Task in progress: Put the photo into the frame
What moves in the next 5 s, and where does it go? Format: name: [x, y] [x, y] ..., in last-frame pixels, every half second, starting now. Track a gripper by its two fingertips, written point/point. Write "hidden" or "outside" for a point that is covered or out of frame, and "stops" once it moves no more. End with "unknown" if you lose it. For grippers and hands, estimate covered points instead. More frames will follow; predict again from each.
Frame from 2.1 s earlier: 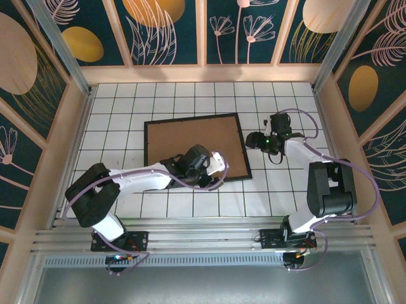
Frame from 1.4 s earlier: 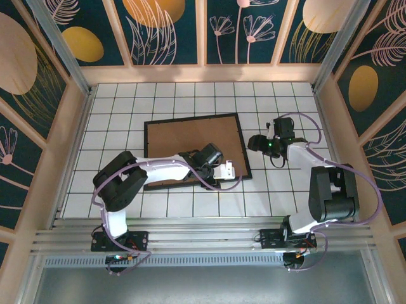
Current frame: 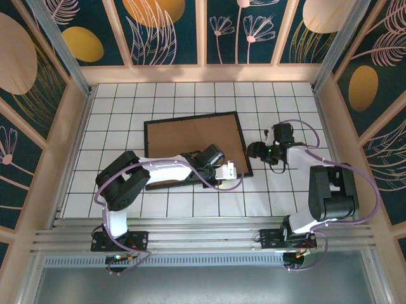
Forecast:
black picture frame with photo: [194, 148] [194, 147] [193, 146] [192, 145] [190, 143] [188, 142] [187, 142] [185, 141] [178, 131] [176, 121] [175, 116]
robot's left gripper: [220, 177]/[220, 179] [220, 174]/[221, 176] [220, 173]/[221, 174] [219, 171]/[220, 177] [214, 163]/[218, 176] [211, 159]/[214, 172] [210, 159]/[212, 169] [210, 162]/[211, 166] [203, 142]/[204, 146] [197, 113]/[199, 117] [194, 103]/[196, 107]
robot's right gripper: [249, 152]/[260, 156] [244, 159]/[254, 164] [241, 163]/[249, 169] [241, 163]/[247, 168] [241, 161]/[244, 165] [239, 159]/[242, 163] [238, 158]/[241, 162] [238, 154]/[241, 160] [251, 118]/[257, 123] [255, 103]/[264, 104] [243, 102]/[256, 95]

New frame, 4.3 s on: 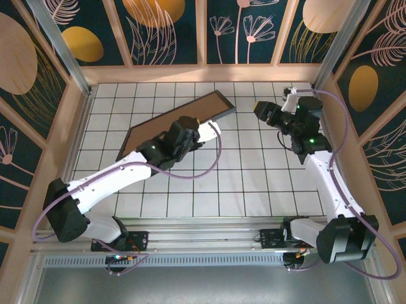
black picture frame with photo: [176, 123] [176, 118] [174, 113] [201, 99] [215, 92] [211, 101] [210, 116] [216, 130] [220, 141] [223, 146] [223, 151]
robot's left gripper: [198, 122]/[200, 125] [196, 105]/[198, 109] [189, 95]/[191, 99] [199, 67]/[202, 70] [193, 57]/[196, 58] [179, 73]/[180, 72] [177, 90]/[178, 89] [181, 106]/[182, 104] [184, 118]/[185, 116] [186, 124]/[187, 122] [182, 134]/[185, 130]
robot's right gripper: [255, 105]/[263, 108] [247, 102]/[258, 99] [242, 99]/[255, 92] [244, 101]/[257, 97] [256, 106]/[269, 105] [255, 111]/[268, 111] [254, 114]/[267, 114] [252, 120]/[264, 121] [250, 127]/[262, 128] [253, 139]/[265, 144] [258, 146]/[269, 152]

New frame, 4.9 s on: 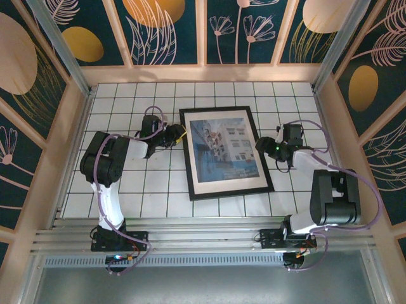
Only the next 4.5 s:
black picture frame with photo: [223, 151] [223, 151] [215, 152] [210, 152] stops
robot's left gripper: [183, 134]/[186, 130] [169, 126]/[177, 120] [137, 127]/[153, 120] [108, 135]/[131, 126] [99, 145]/[123, 137] [100, 144]/[123, 137] [106, 141]/[129, 136] [108, 138]/[131, 134] stops
robot's right gripper: [258, 145]/[270, 151] [255, 156]/[265, 161] [243, 159]/[253, 163] [267, 128]/[283, 133] [283, 136]/[303, 145] [280, 133]/[301, 141] [278, 138]/[298, 143] [278, 136]/[299, 140] [277, 136]/[298, 140] [274, 136]/[295, 140]

